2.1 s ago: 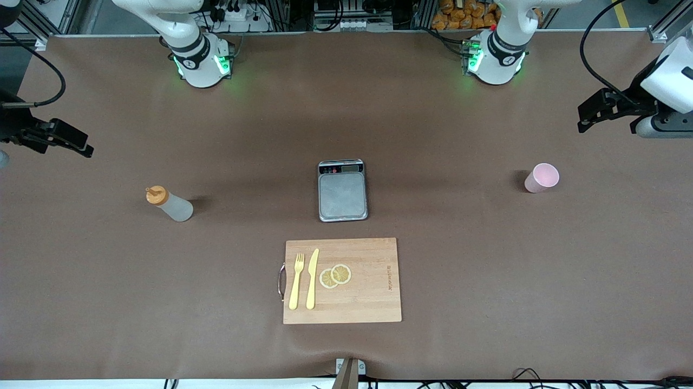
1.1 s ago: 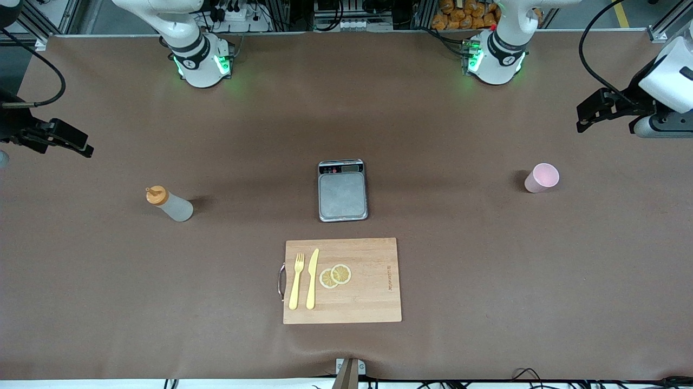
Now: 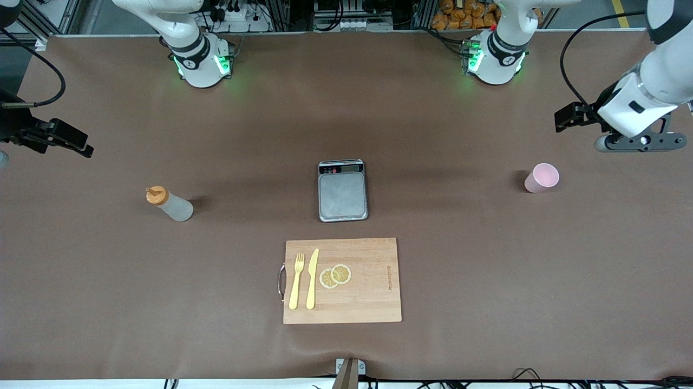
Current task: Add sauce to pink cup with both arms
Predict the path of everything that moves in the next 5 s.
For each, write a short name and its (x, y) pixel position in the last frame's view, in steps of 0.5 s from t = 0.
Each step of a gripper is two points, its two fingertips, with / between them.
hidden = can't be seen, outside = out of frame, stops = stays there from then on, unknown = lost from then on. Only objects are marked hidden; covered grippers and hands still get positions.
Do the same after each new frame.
pink cup: (541, 178) (541, 178) (541, 178) (541, 178) (541, 178) (541, 178) (544, 179) (531, 181) (486, 174) (415, 169) (376, 169)
robot's left gripper: (559, 129)/(601, 128) (545, 142)/(582, 140) (549, 166)/(582, 162) (537, 175)/(568, 173) (524, 179)/(553, 177) (523, 178)/(543, 177) (533, 179)/(534, 179) (527, 183)/(528, 183) (471, 175)/(473, 175) (395, 165)/(396, 165) (356, 167)/(358, 167)

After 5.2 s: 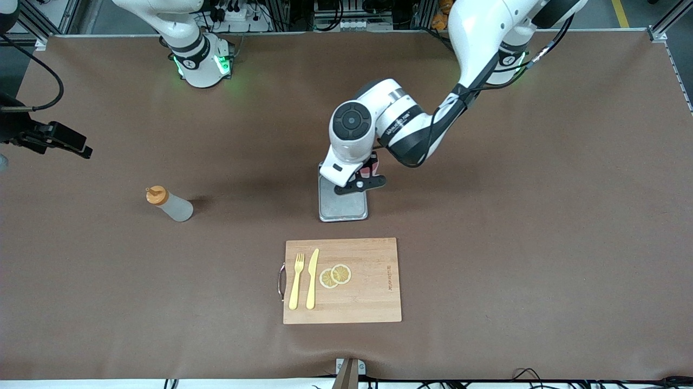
pink cup: (365, 170) (350, 177) (345, 181) (343, 184) stops
robot's left gripper: (351, 169)/(352, 169) (336, 180)/(338, 180) (331, 182)/(333, 181) (331, 181)/(333, 181) (330, 184)/(333, 184) (317, 184)/(340, 183) (310, 183)/(340, 183) (315, 179)/(347, 178) (368, 195)/(405, 192) (445, 203)/(485, 199) (491, 183)/(534, 182)
robot's right gripper: (48, 149)/(89, 153) (47, 149)/(89, 154) (47, 149)/(89, 154) (47, 149)/(89, 154) (45, 149)/(87, 154) (45, 149)/(86, 154) (43, 150)/(85, 155) (37, 151)/(77, 158) (43, 155)/(78, 167) (70, 169)/(100, 184) (93, 177)/(112, 195)

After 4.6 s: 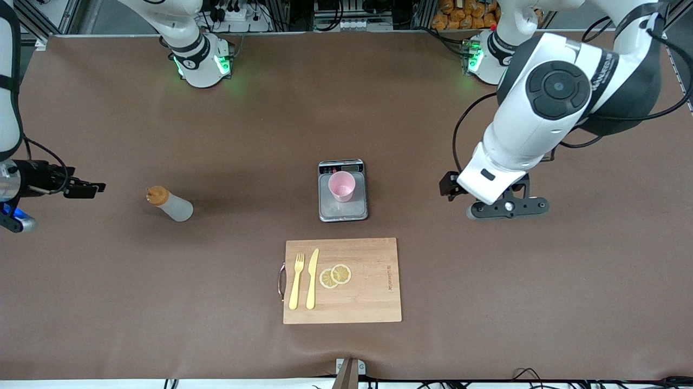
sauce bottle with orange cap: (170, 203) (170, 203) (170, 203) (170, 203) (170, 203) (170, 203) (170, 203) (169, 204) (169, 209) (177, 204) (188, 197)
robot's left gripper: (450, 198)/(492, 194) (504, 179)/(549, 178) (545, 146)/(592, 145) (579, 135)/(627, 135) (585, 129)/(631, 126) (575, 128)/(621, 125) (575, 127)/(621, 125) (573, 127)/(619, 125) (573, 127)/(619, 125) (567, 126)/(613, 125) (560, 125)/(607, 124)
robot's right gripper: (75, 171)/(103, 186) (100, 181)/(115, 200) (131, 191)/(136, 215) (149, 197)/(152, 221) (159, 196)/(164, 220) (168, 194)/(174, 218) (175, 191)/(181, 211) (176, 194)/(180, 208) (176, 199)/(181, 211) (181, 197)/(187, 211) (197, 185)/(202, 199)

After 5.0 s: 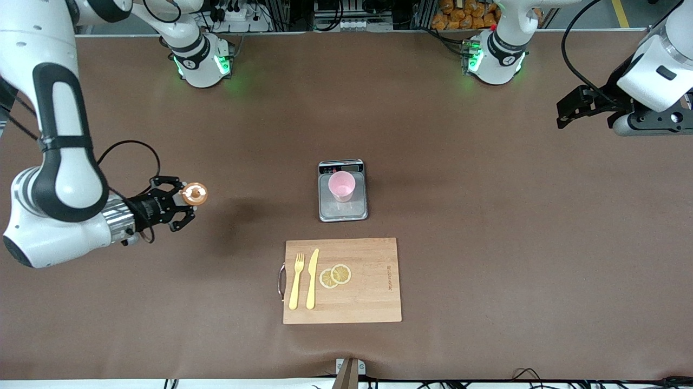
sauce bottle with orange cap: (188, 197) (226, 181) (260, 169) (273, 166) (282, 164) (278, 166) (271, 170) (252, 172) (234, 174) (209, 177) (176, 184)
robot's right gripper: (198, 185)/(204, 198) (228, 168)/(232, 182) (256, 155)/(257, 168) (267, 150)/(266, 163) (275, 148)/(273, 160) (271, 151)/(268, 162) (264, 155)/(262, 166) (248, 156)/(249, 168) (235, 160)/(238, 171) (213, 166)/(219, 177) (181, 174)/(189, 185)

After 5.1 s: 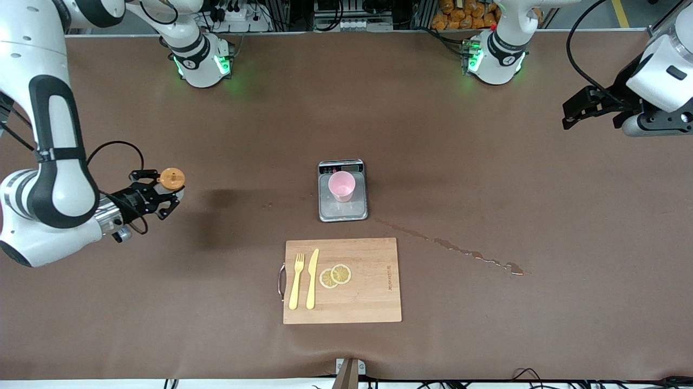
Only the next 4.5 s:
sauce bottle with orange cap: (170, 185) (163, 187) (157, 189) stops
robot's left gripper: (566, 126)/(612, 124) (566, 126)/(612, 124) (565, 125)/(611, 124) (563, 125)/(610, 124) (569, 124)/(616, 126) (582, 120)/(630, 121) (584, 114)/(632, 114) stops
robot's right gripper: (176, 176)/(184, 186) (164, 179)/(172, 187) (162, 179)/(169, 187) (163, 179)/(169, 188) (159, 178)/(170, 191) (131, 179)/(147, 198) (101, 172)/(122, 190) (65, 148)/(95, 165) (75, 141)/(110, 155) (64, 125)/(103, 133)

